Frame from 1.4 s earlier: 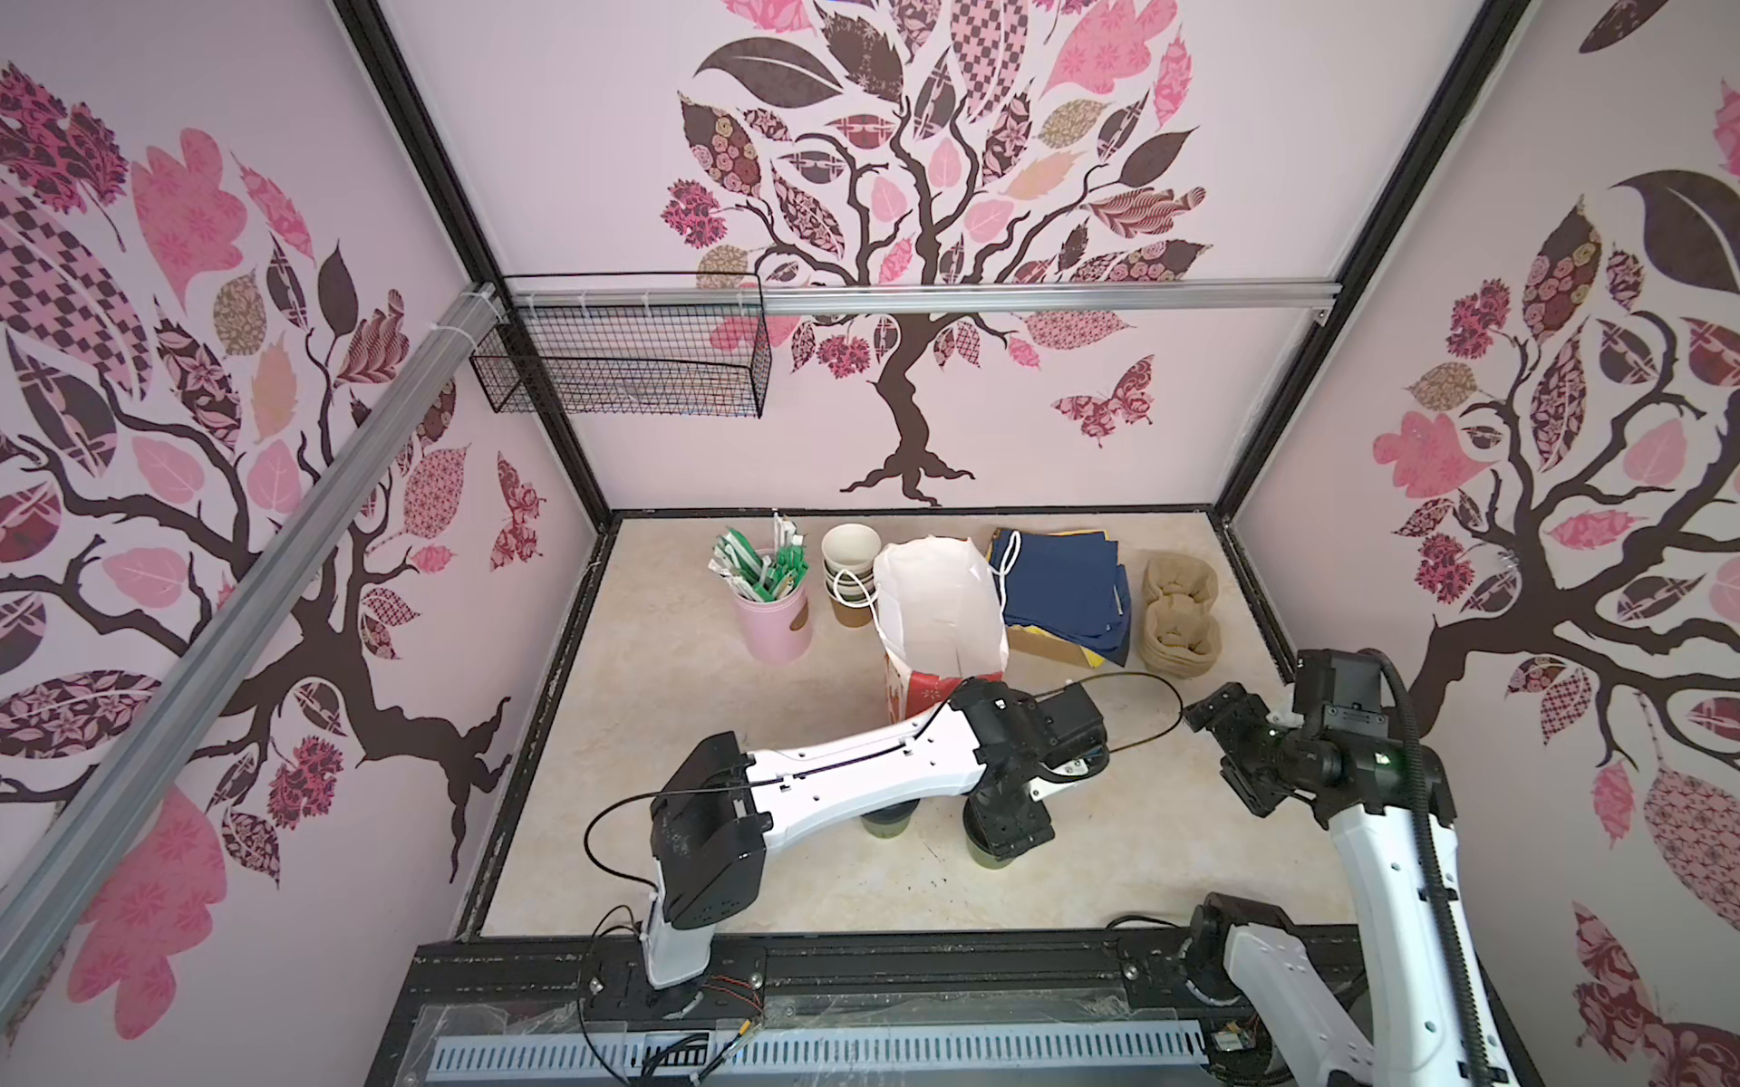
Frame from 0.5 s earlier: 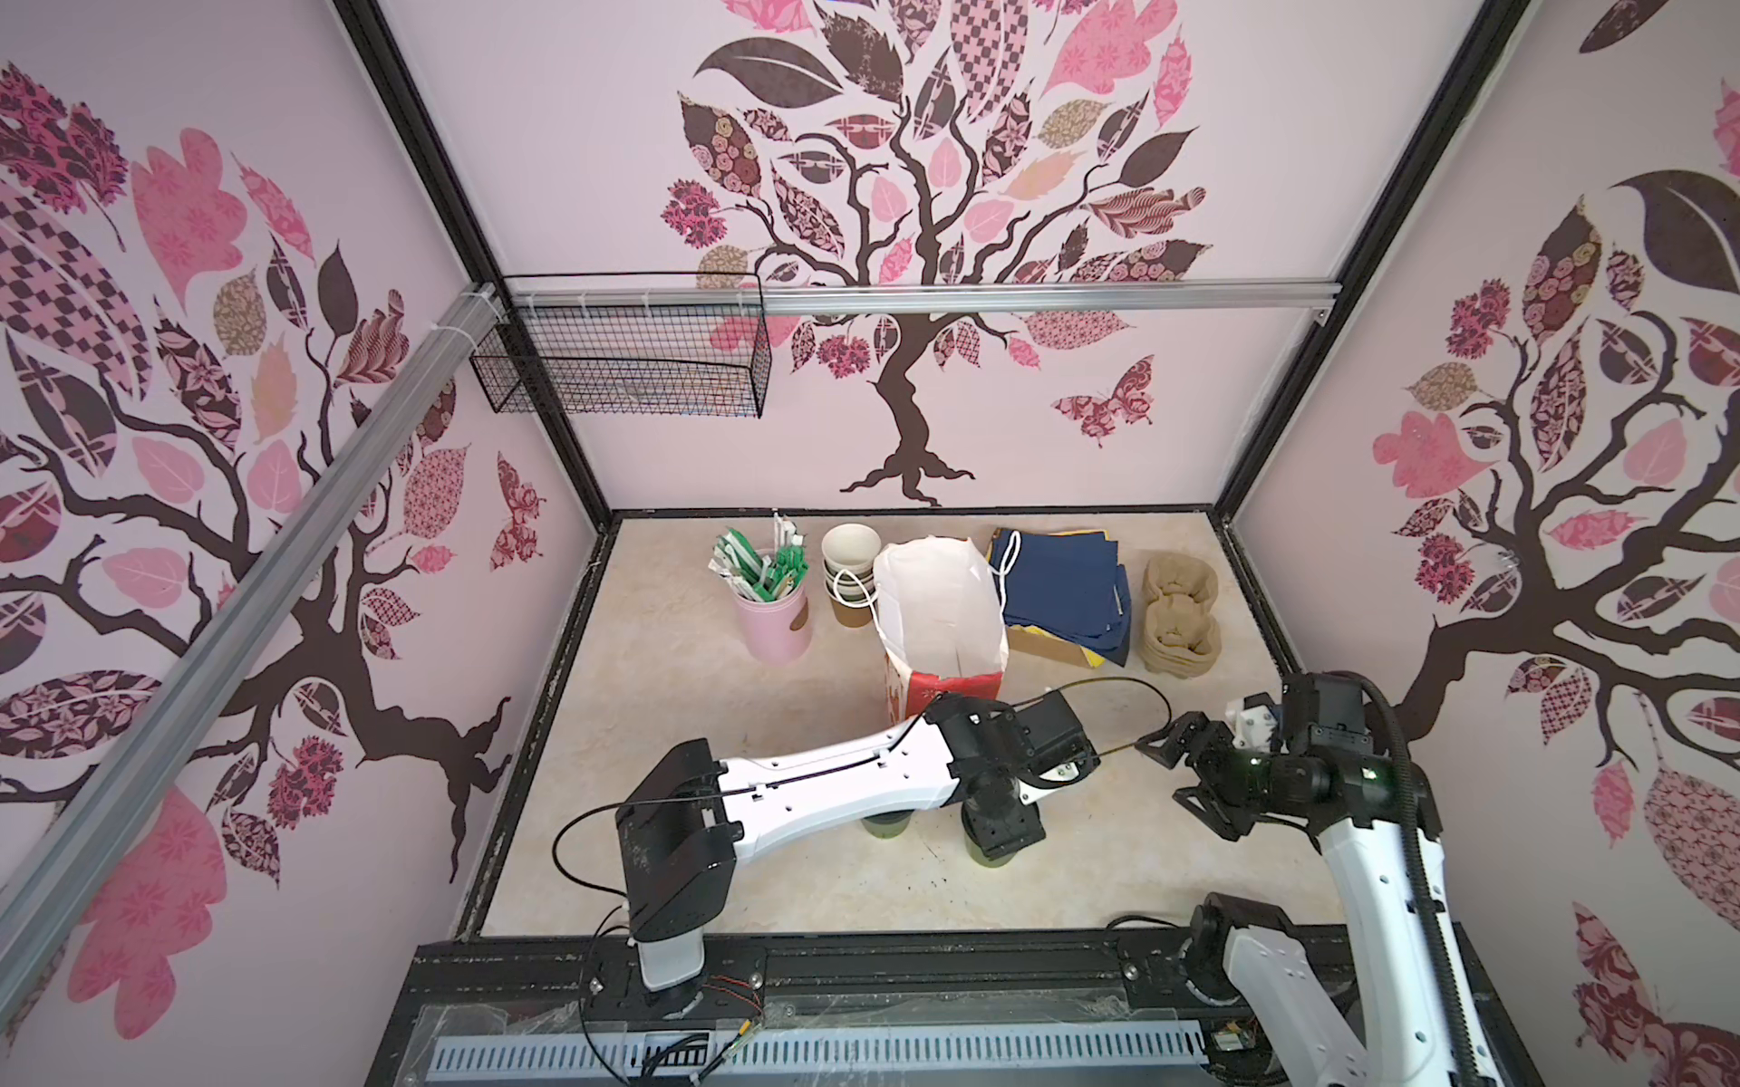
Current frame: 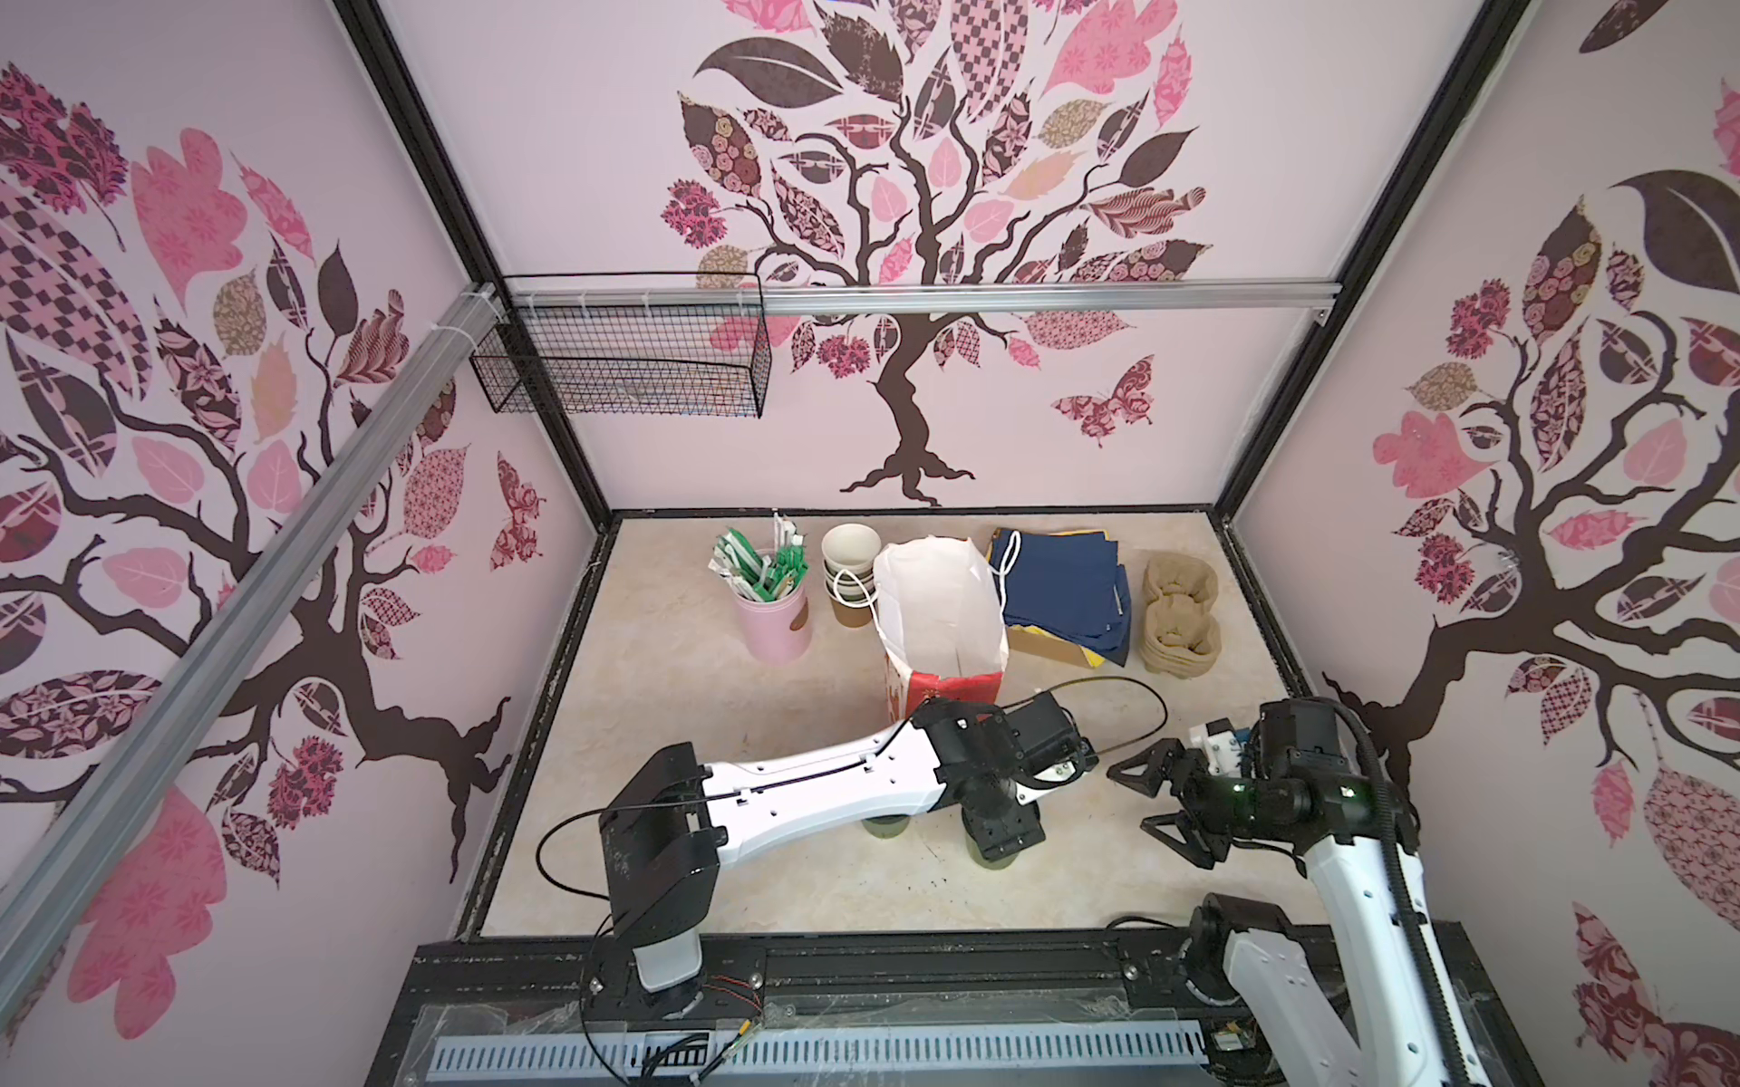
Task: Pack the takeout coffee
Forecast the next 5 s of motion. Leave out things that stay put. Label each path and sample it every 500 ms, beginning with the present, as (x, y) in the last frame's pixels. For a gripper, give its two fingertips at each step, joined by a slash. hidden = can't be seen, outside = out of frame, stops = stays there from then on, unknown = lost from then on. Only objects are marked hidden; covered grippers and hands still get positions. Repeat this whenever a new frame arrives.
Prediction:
left gripper: (979, 842)/(1025, 818) (971, 841)/(1013, 807) (963, 840)/(1000, 795) (969, 840)/(986, 788) (982, 840)/(979, 785) (988, 840)/(985, 785) (990, 840)/(987, 785) stops
right gripper: (1106, 774)/(1142, 823) (1091, 780)/(1128, 827) (1075, 786)/(1115, 830) (1060, 784)/(1102, 825) (1051, 782)/(1094, 819) (1044, 787)/(1081, 824) (1030, 791)/(1060, 832) stops

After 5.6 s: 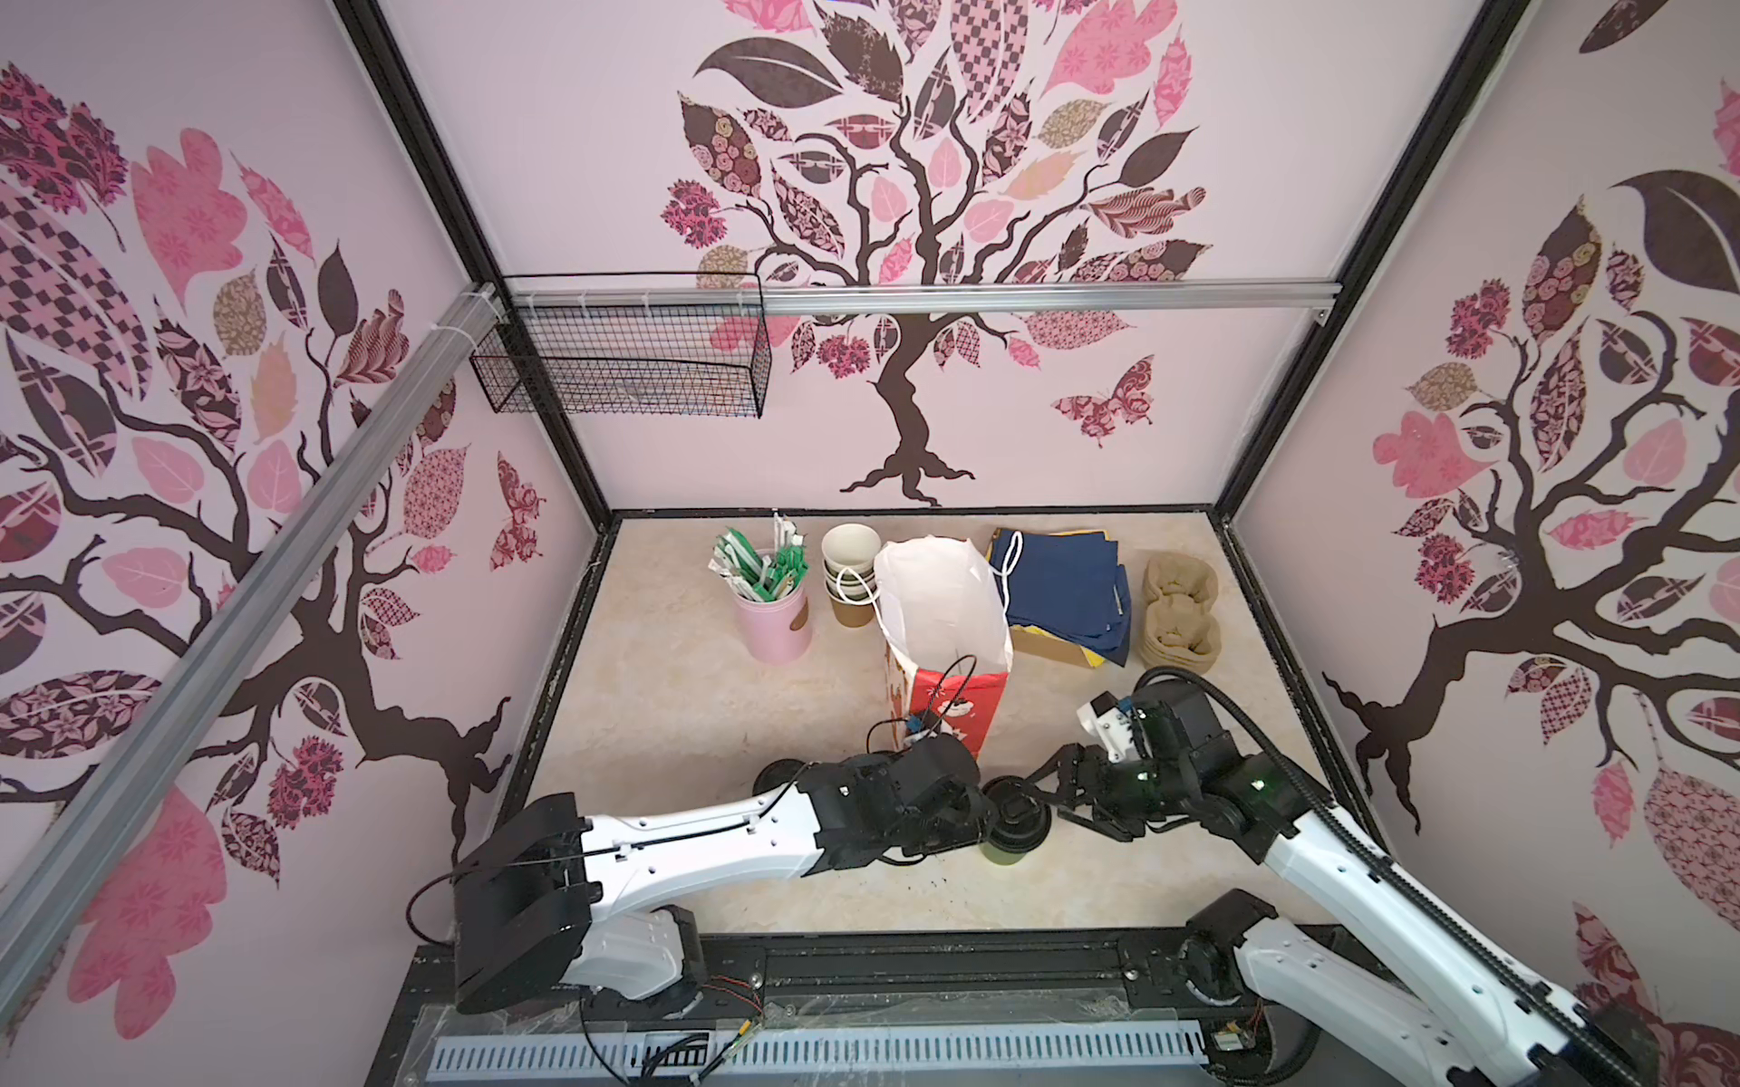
right gripper: (1028, 780)/(1058, 813) (1054, 791)/(1072, 808) (1049, 802)/(1062, 821) (1047, 799)/(1062, 818) (1048, 788)/(1066, 807) (1041, 785)/(1058, 804) (1041, 785)/(1058, 804) (1049, 806)/(1066, 826) (1055, 829)/(1071, 852) (1044, 833)/(1061, 858) (1040, 834)/(1059, 860)

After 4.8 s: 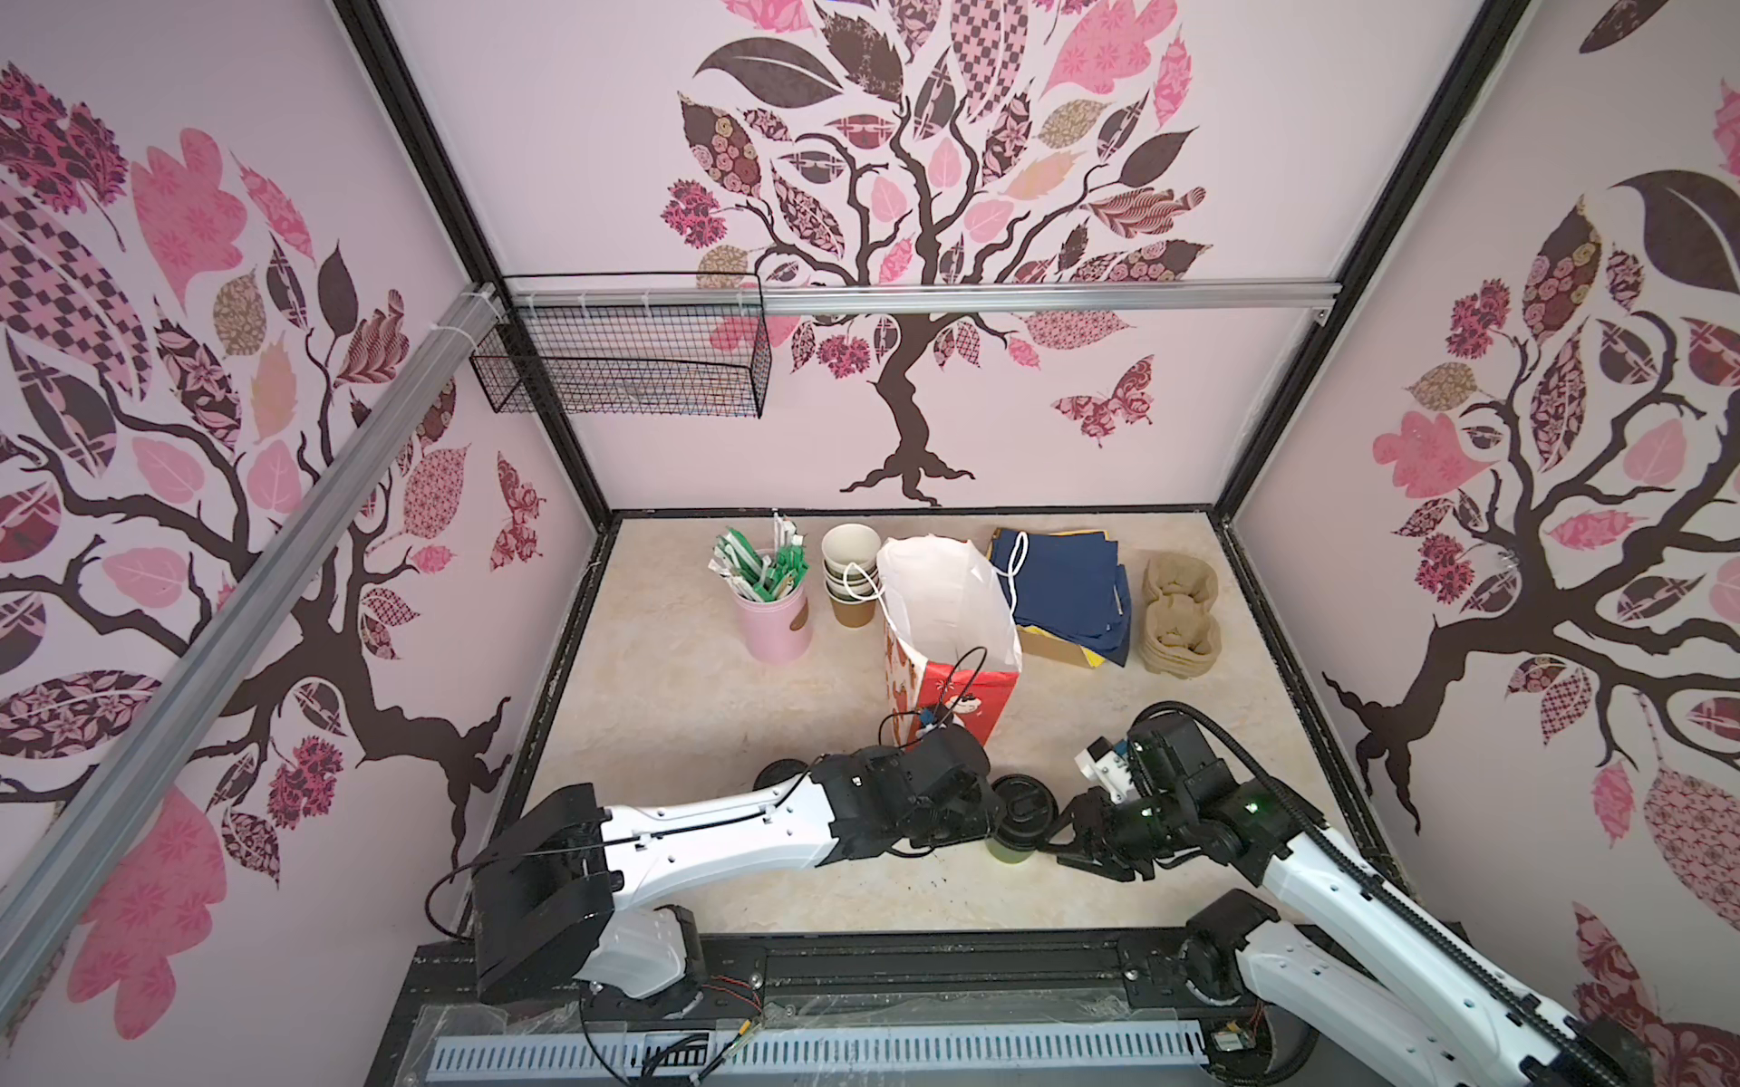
left gripper: (1011, 837)/(1009, 783) (1012, 837)/(1009, 783) (1014, 838)/(1011, 783) (1011, 842)/(1009, 785) (1009, 840)/(1006, 783) (976, 832)/(976, 796) (865, 783)/(867, 736) (832, 724)/(832, 690) (826, 690)/(826, 658) (837, 682)/(837, 649) (851, 652)/(848, 617)
right gripper: (1039, 834)/(1055, 859) (1042, 827)/(1064, 857) (1046, 797)/(1068, 836) (1044, 785)/(1066, 829) (1044, 785)/(1066, 829) (1039, 774)/(1077, 810) (1074, 750)/(1104, 774) (1039, 762)/(1048, 798) (1009, 774)/(1011, 821) (1019, 766)/(1022, 810) (1150, 606)/(1158, 639)

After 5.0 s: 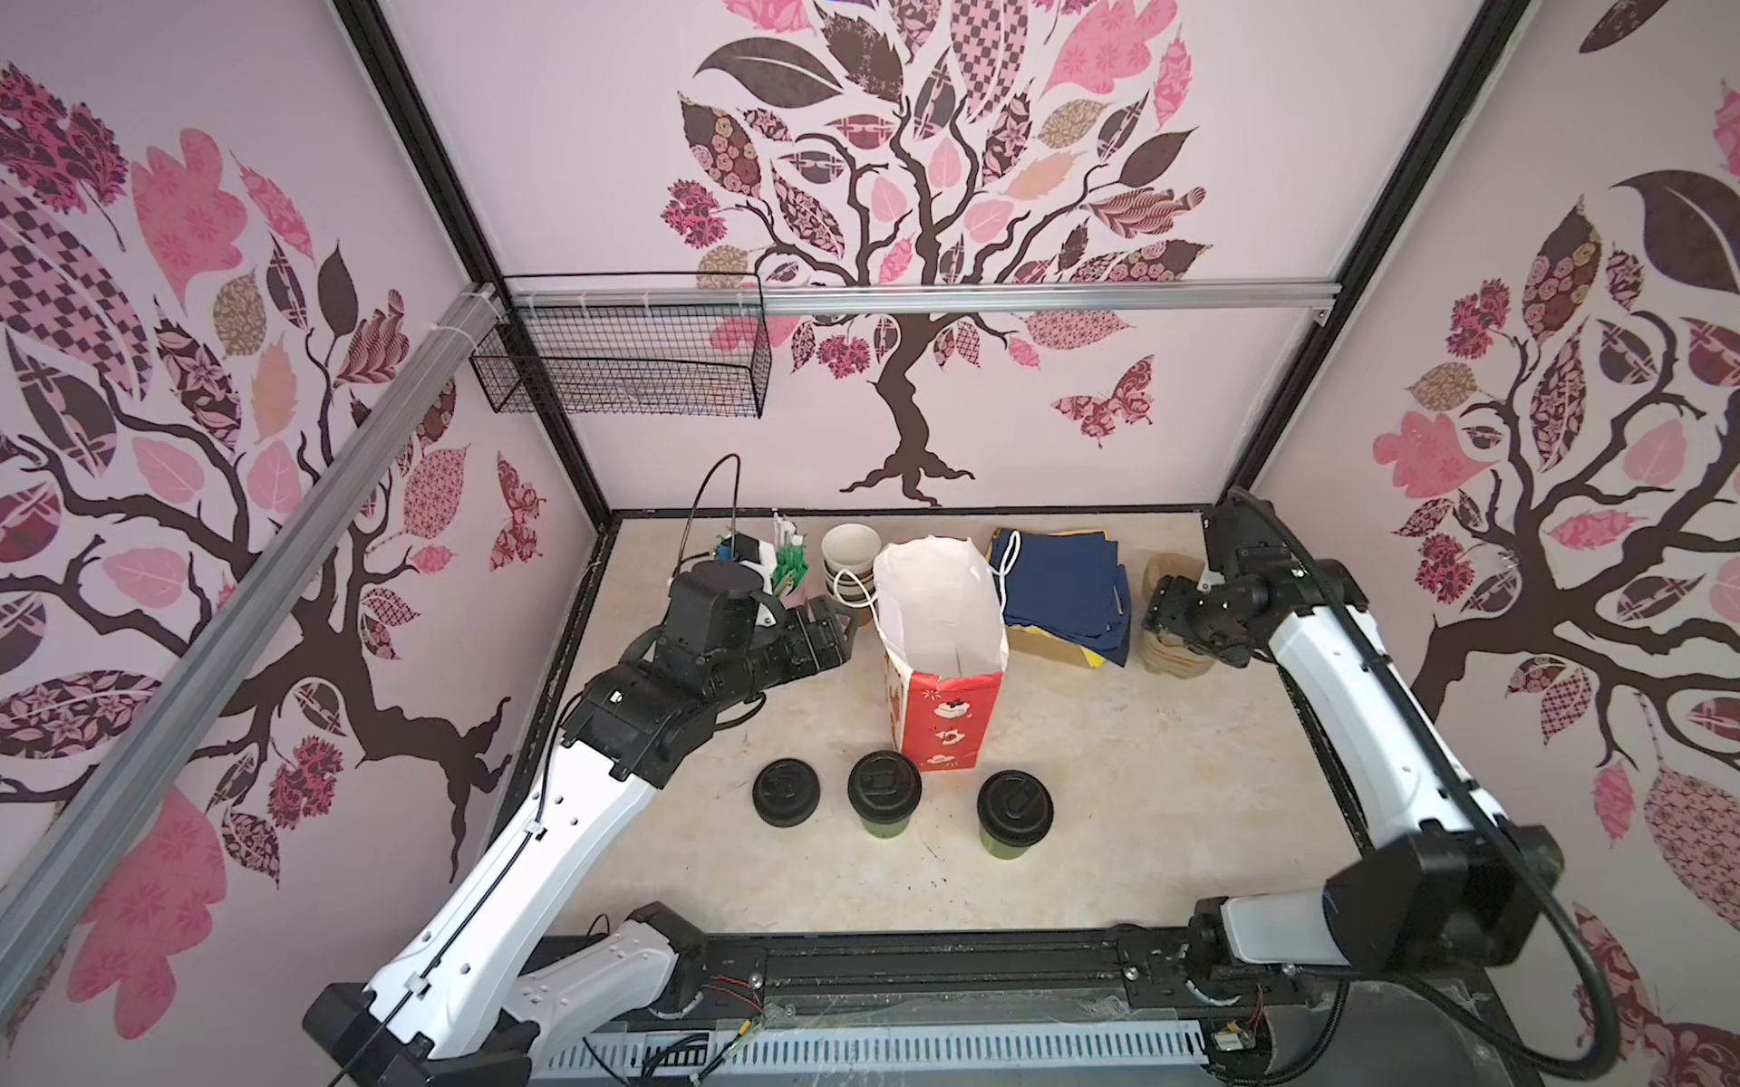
left gripper: (851, 652)/(848, 617) (865, 641)/(856, 606) (858, 637)/(852, 601) (856, 634)/(851, 601) (856, 633)/(851, 601) (856, 633)/(851, 601) (856, 633)/(851, 601) (856, 633)/(851, 601) (856, 633)/(851, 601) (858, 623)/(852, 590) (868, 593)/(858, 559)
right gripper: (1150, 606)/(1158, 639) (1169, 576)/(1183, 598) (1164, 583)/(1183, 602) (1161, 584)/(1180, 603) (1161, 586)/(1178, 601) (1161, 589)/(1174, 599) (1164, 590)/(1172, 598) (1164, 590)/(1172, 598) (1170, 585)/(1178, 593) (1181, 578)/(1189, 586) (1190, 592)/(1198, 601)

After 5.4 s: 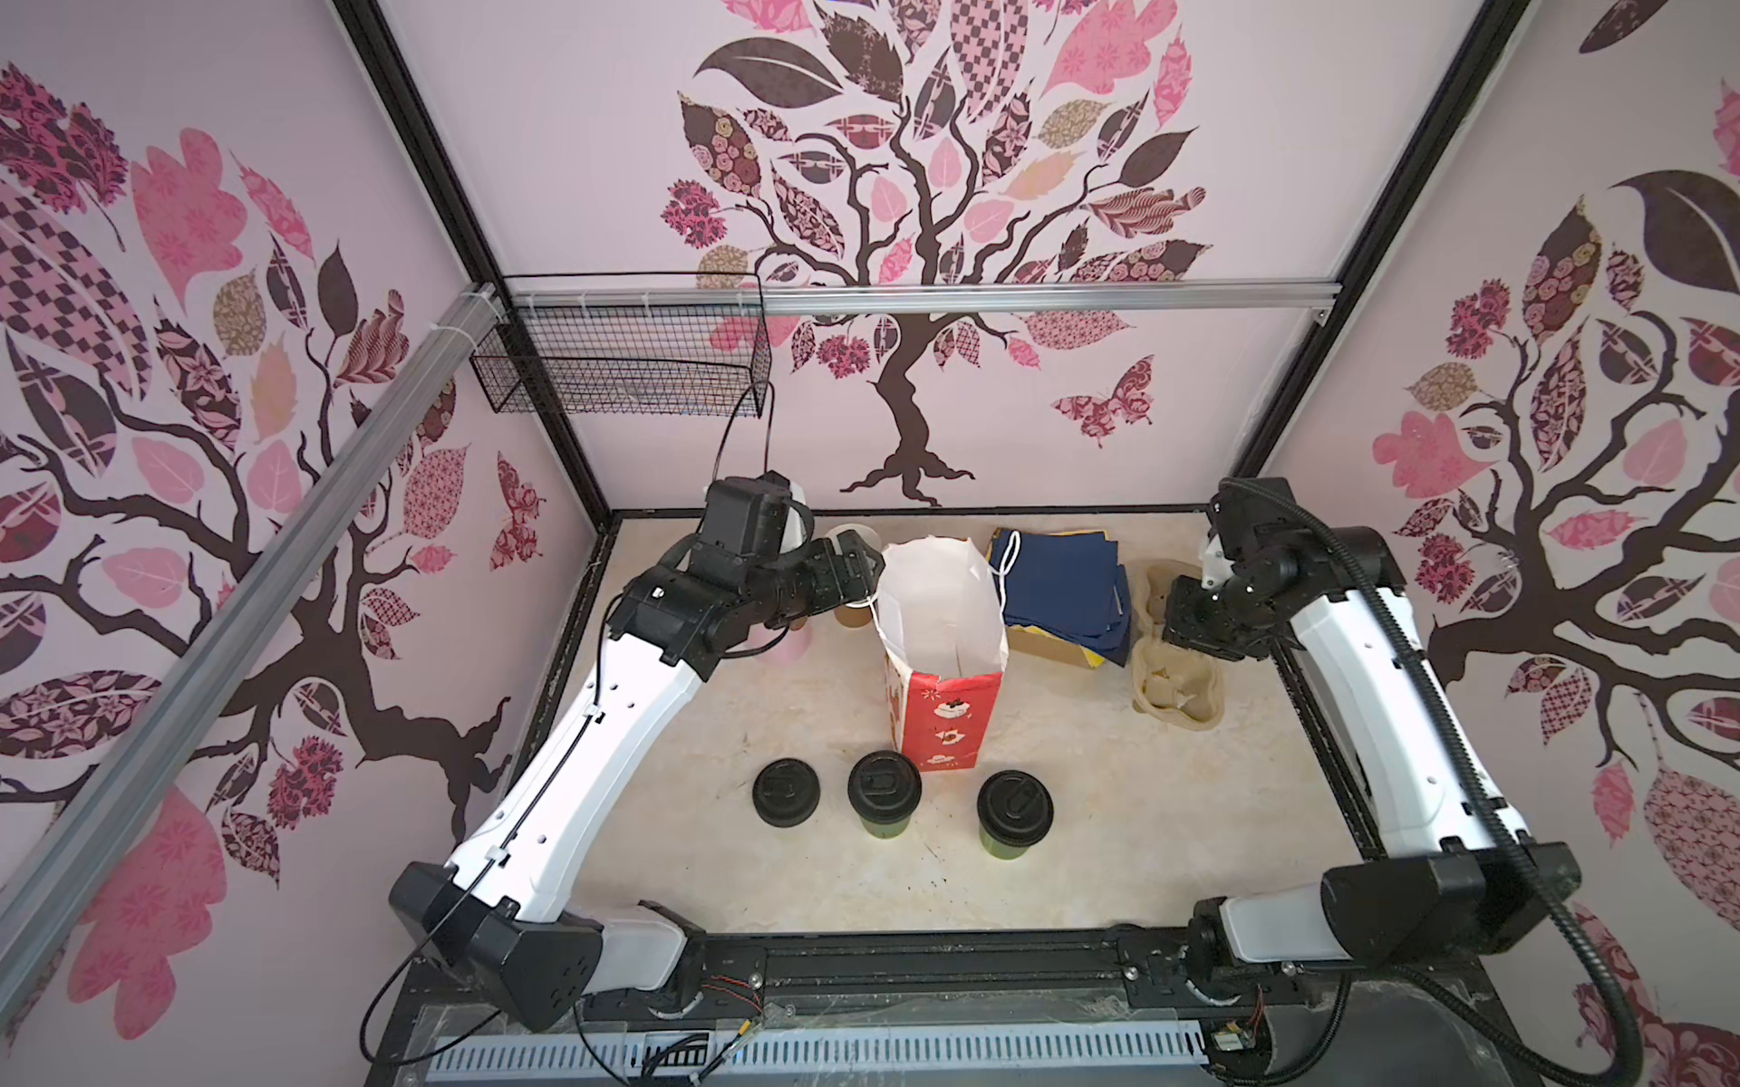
brown pulp cup carrier: (1177, 647) (1161, 629) (1144, 612) (1125, 597) (1092, 588) (1023, 557) (976, 563) (972, 583) (973, 595) (973, 602) (971, 614)
left gripper: (881, 584)/(875, 554) (882, 592)/(879, 568) (883, 600)/(883, 582) (883, 608)/(886, 594) (880, 615)/(886, 602) (896, 620)/(901, 609) stops
right gripper: (1166, 625)/(1172, 636) (1150, 611)/(1154, 621) (1133, 598)/(1137, 607) (1115, 586)/(1118, 594) (1083, 577)/(1086, 585) (1015, 547)/(1017, 555) (964, 552)/(967, 560) (957, 574)/(964, 582) (956, 587)/(964, 595) (953, 594)/(961, 602) (949, 606)/(957, 614)

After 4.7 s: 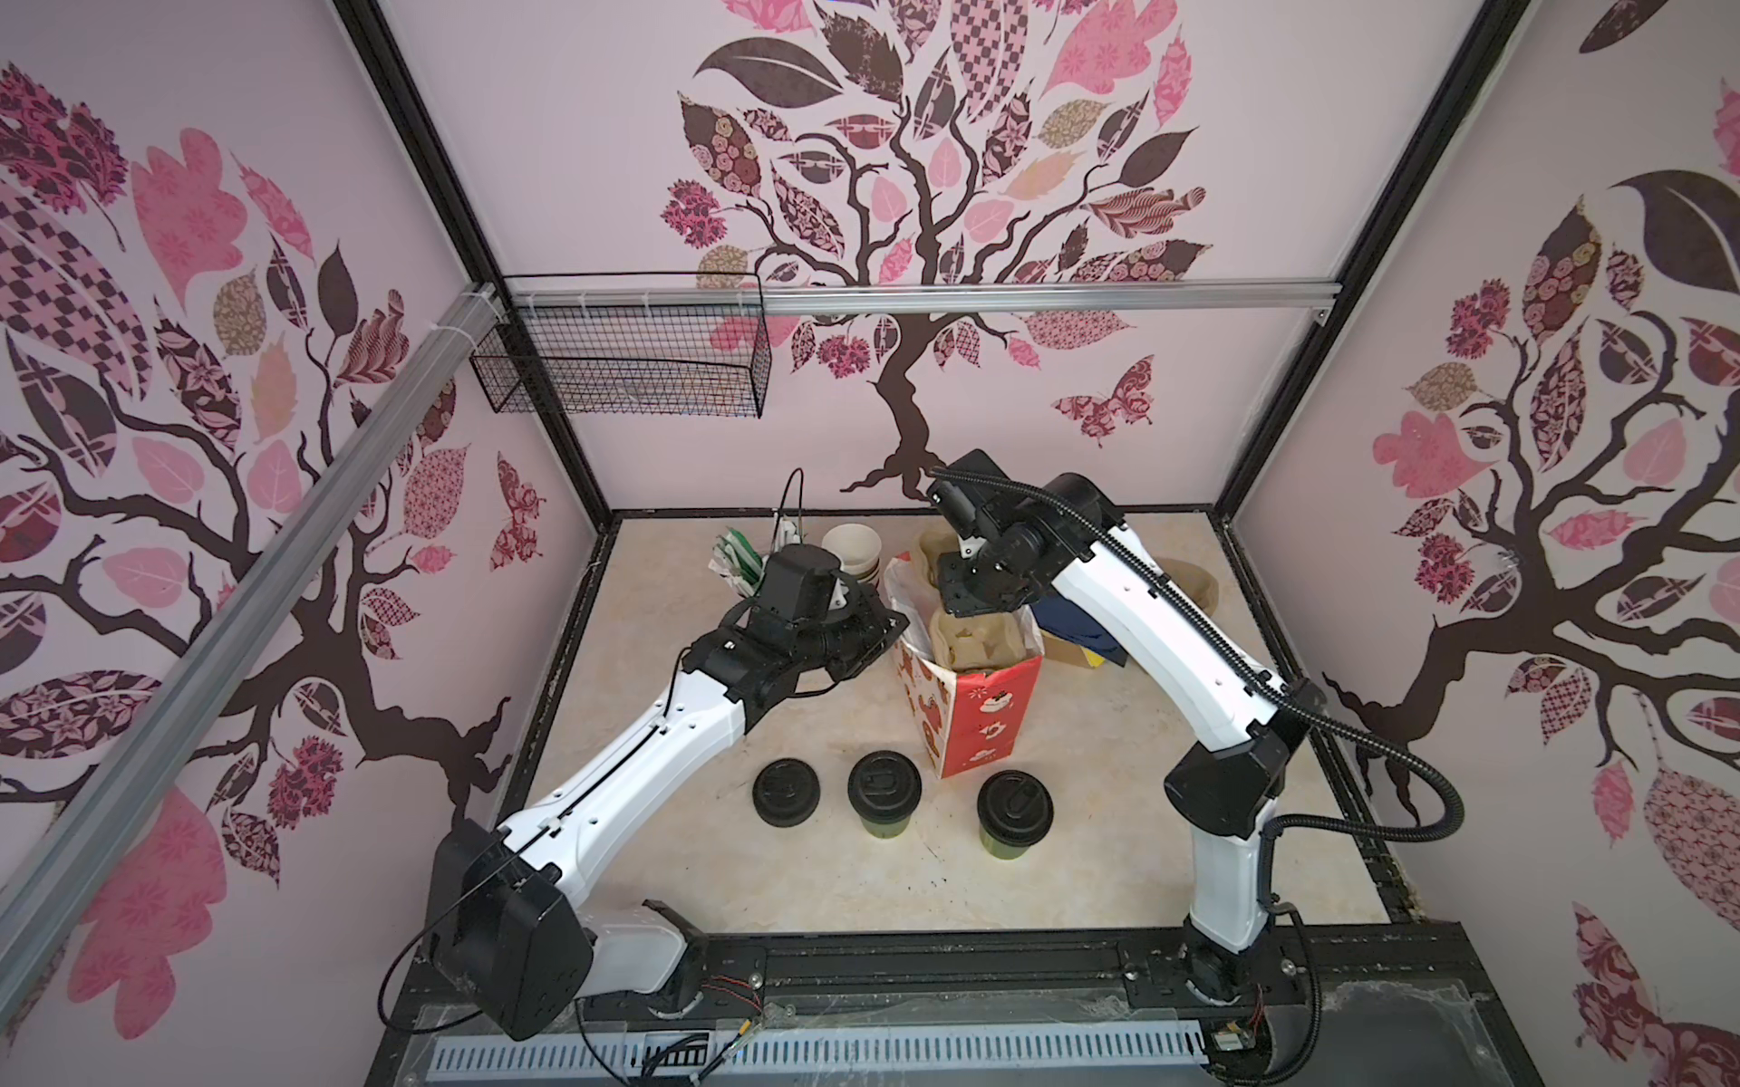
brown pulp cup carrier: (971, 606) (971, 619) (971, 630) (971, 641) (971, 659) (971, 666) hidden hidden hidden hidden hidden
right gripper: (949, 598)/(957, 606) (949, 613)/(957, 621) (949, 627)/(957, 635) (949, 641)/(957, 649) (954, 659)/(962, 667) (956, 669)/(964, 677) (960, 679)/(969, 687) (961, 681)/(973, 689) (957, 664)/(983, 672) (955, 641)/(985, 647) (945, 629)/(979, 629)

